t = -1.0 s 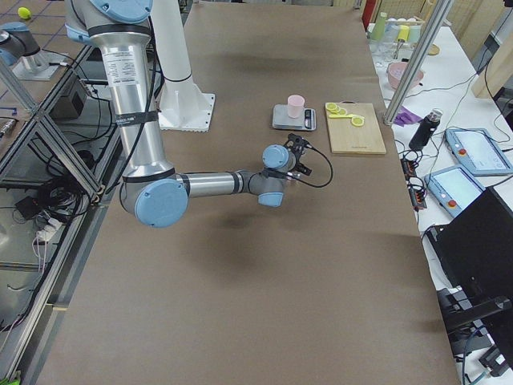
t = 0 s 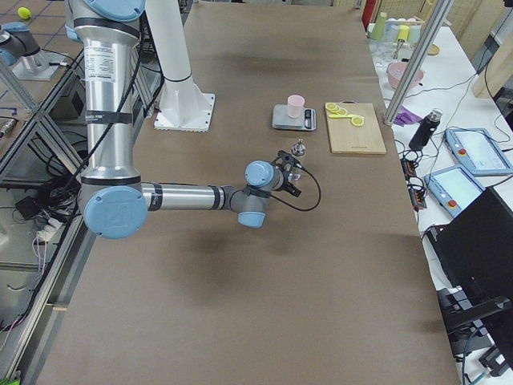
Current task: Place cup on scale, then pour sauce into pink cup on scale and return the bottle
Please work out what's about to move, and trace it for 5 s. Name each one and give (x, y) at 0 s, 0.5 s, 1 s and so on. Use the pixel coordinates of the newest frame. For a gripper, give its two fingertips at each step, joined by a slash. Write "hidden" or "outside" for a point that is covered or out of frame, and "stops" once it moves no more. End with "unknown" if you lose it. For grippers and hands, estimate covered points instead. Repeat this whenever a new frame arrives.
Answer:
robot's right gripper: (279, 179)/(297, 191) (286, 200)/(299, 218) (299, 239)/(305, 263) (312, 251)/(315, 277) (324, 238)/(327, 264) (317, 232)/(320, 258) (292, 249)/(290, 275) (280, 259)/(277, 286) (284, 255)/(282, 281) (283, 252)/(282, 278) (285, 247)/(284, 273)

